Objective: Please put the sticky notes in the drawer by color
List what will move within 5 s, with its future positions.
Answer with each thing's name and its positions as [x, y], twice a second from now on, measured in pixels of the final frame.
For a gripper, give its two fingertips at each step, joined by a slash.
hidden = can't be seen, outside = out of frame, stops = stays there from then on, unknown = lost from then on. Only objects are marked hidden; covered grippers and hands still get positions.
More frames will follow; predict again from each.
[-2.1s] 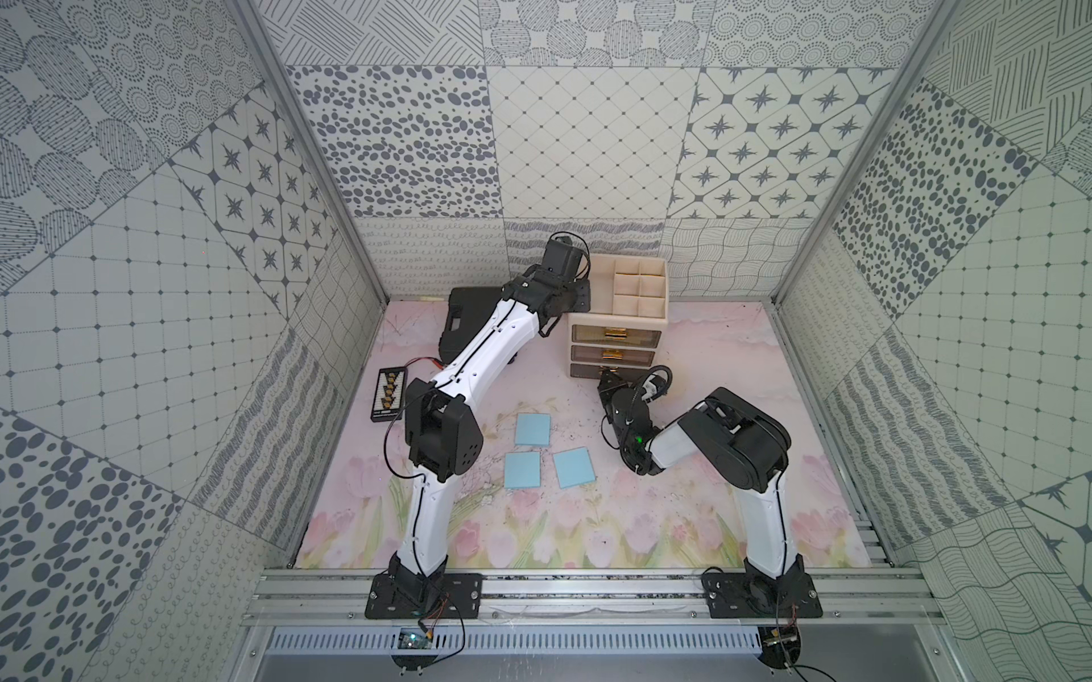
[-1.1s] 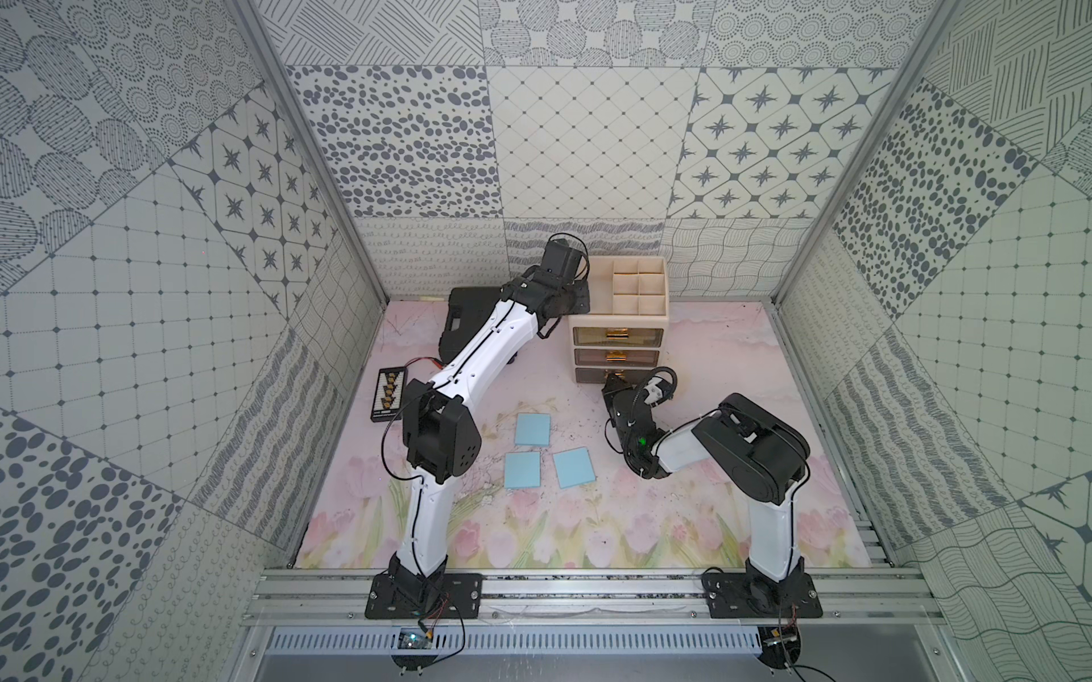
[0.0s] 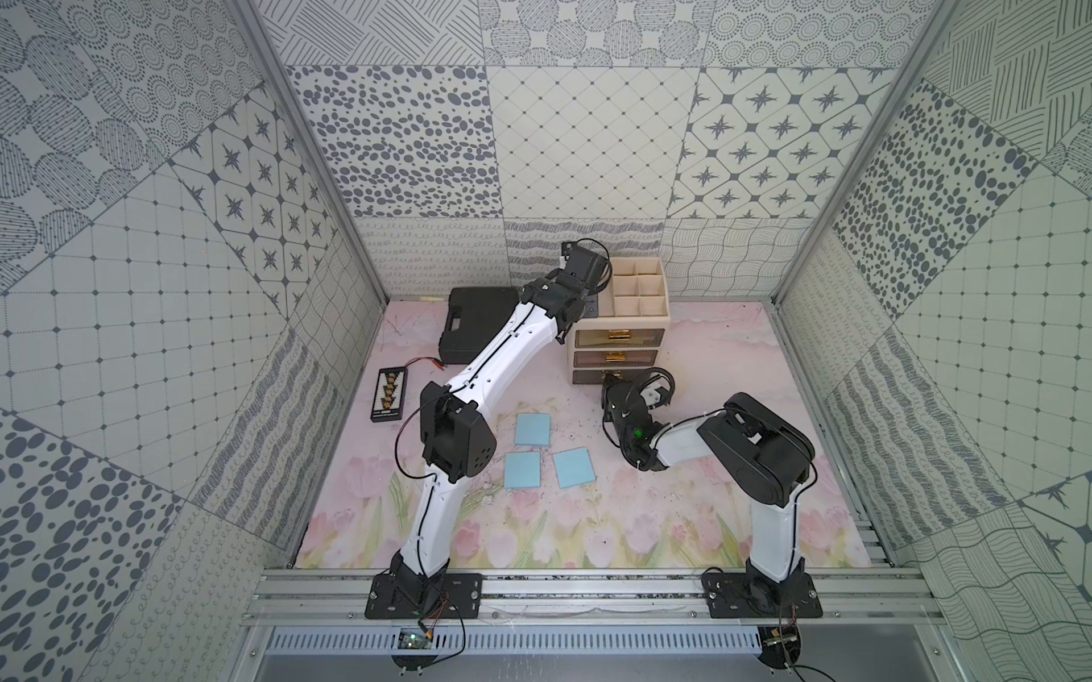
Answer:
translucent drawer with orange handle: [614, 372] [615, 380] [614, 386] [613, 392] stops
robot's left gripper: [576, 302]/[580, 302] [577, 304]/[581, 304] [577, 304]/[581, 304] [577, 304]/[582, 304] [577, 304]/[582, 304] [577, 304]/[582, 304] [579, 304]/[583, 304] [564, 312]/[601, 308] [537, 309]/[576, 300] [484, 330]/[525, 317] [470, 355]/[511, 341]
robot's right gripper: [606, 376]/[605, 380] [607, 382]/[606, 385] [607, 397]/[607, 400] [608, 406]/[608, 409] [608, 407]/[608, 411] [607, 407]/[607, 415] [615, 396]/[616, 415] [677, 349]/[682, 366] [623, 386]/[647, 393] [547, 459]/[589, 450] [550, 486]/[590, 470]

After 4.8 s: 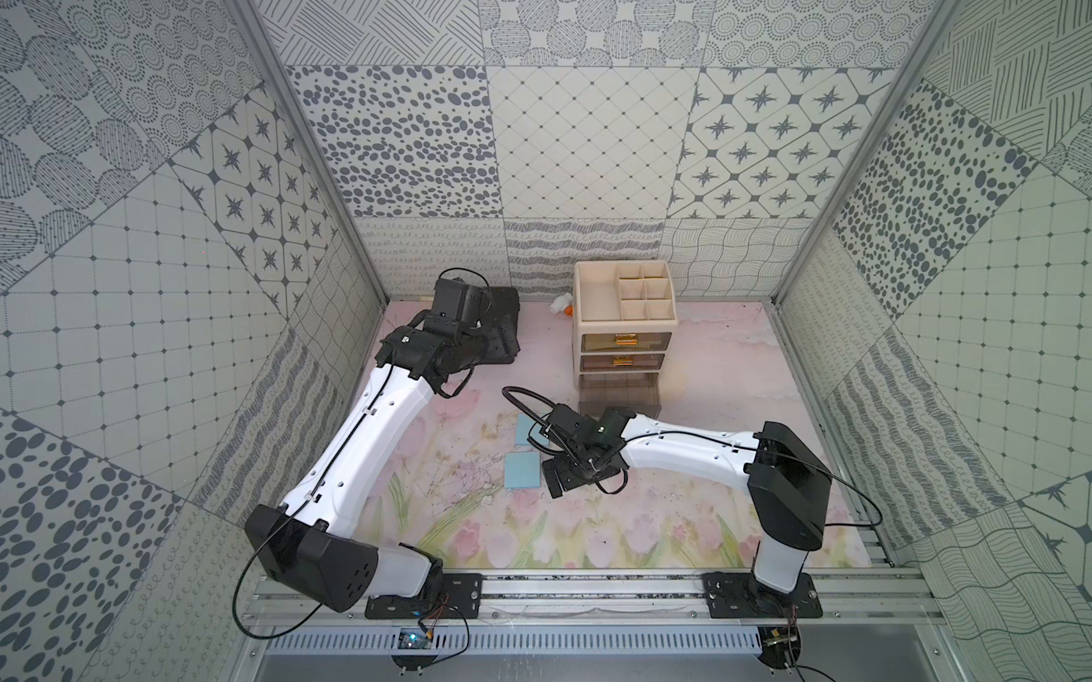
blue sticky note pad: hidden [573, 467] [573, 467] [573, 467] [574, 460] [575, 447] [575, 440] hidden hidden hidden hidden
robot's right gripper: [550, 487]/[591, 472] [550, 480]/[590, 465] [553, 480]/[591, 465] [556, 479]/[594, 465] [560, 476]/[589, 466] [562, 470]/[592, 460] [563, 427]/[597, 416] [601, 380]/[634, 373] [609, 389]/[640, 382] [616, 381]/[648, 377] [620, 378]/[655, 375]

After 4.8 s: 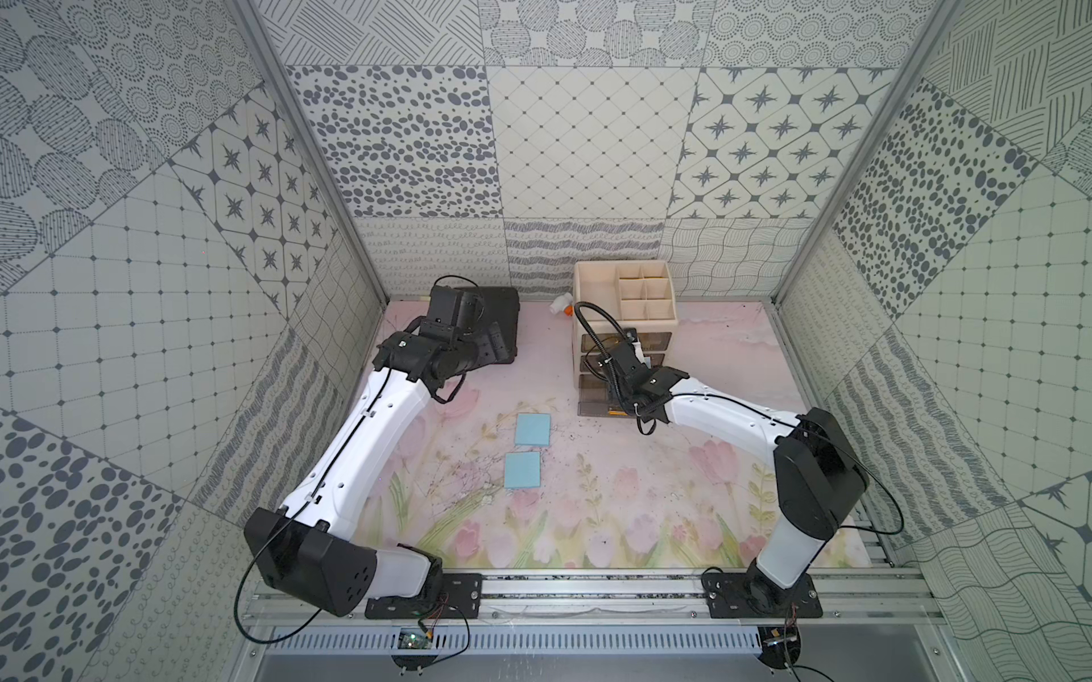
robot's left gripper: [457, 357]/[499, 342] [458, 357]/[499, 343] [458, 362]/[499, 348] [418, 370]/[462, 349] [387, 394]/[429, 366] stops
robot's right gripper: [620, 379]/[651, 375] [622, 377]/[663, 374] [616, 356]/[659, 356] [546, 424]/[589, 429] [499, 461]/[542, 464] [500, 461]/[543, 463] [504, 461]/[546, 461] [501, 464]/[543, 463] [494, 467]/[536, 466] [504, 468]/[535, 467] [513, 465]/[546, 462]

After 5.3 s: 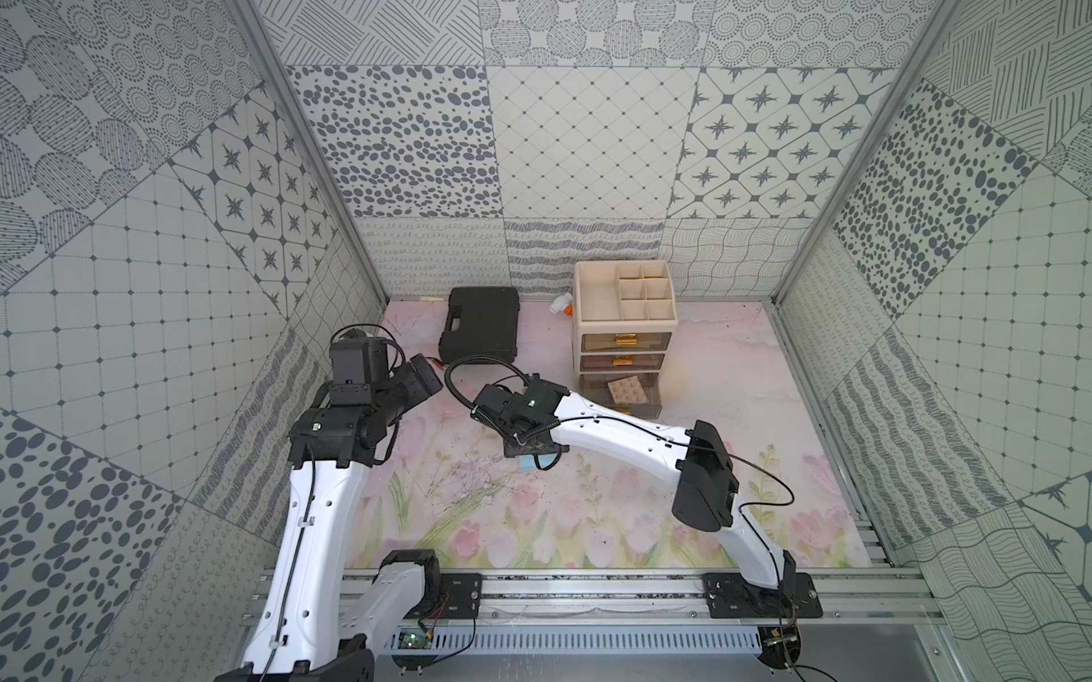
blue sticky note pad: [536, 454] [589, 399] hidden hidden [628, 389] hidden hidden [633, 387] stops
robot's left gripper: [387, 396]/[430, 369] [392, 395]/[433, 369] [394, 384]/[435, 357] [400, 379]/[442, 352] [406, 373]/[449, 347] [405, 374]/[448, 348] [407, 374]/[450, 349] [411, 377]/[454, 352] [412, 390]/[449, 361] [408, 396]/[442, 363] [406, 398]/[441, 366]
robot's right gripper: [520, 441]/[556, 438] [573, 386]/[608, 384] [608, 370]/[642, 367] [626, 374]/[658, 372] [627, 368]/[660, 368] [624, 370]/[657, 370] [613, 364]/[651, 363] [610, 349]/[651, 349] [557, 383]/[597, 386] [520, 402]/[561, 404] [517, 420]/[557, 423]

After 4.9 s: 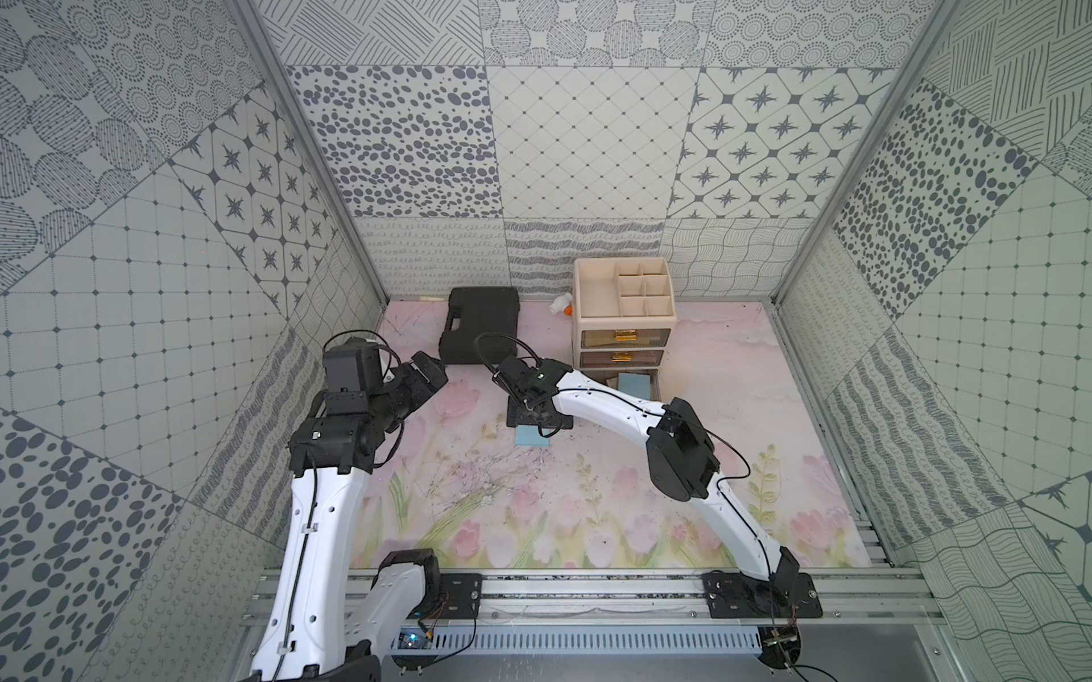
blue sticky note pad: [532, 430] [532, 432] [532, 433] [531, 433] [532, 434] hidden hidden hidden [624, 388] stops
robot's right gripper: [519, 419]/[559, 420] [515, 422]/[554, 426] [513, 424]/[552, 428] [512, 424]/[550, 428] [516, 426]/[549, 428] [527, 417]/[561, 416] [547, 381]/[584, 380] [608, 372]/[645, 374] [620, 359]/[656, 364] stops

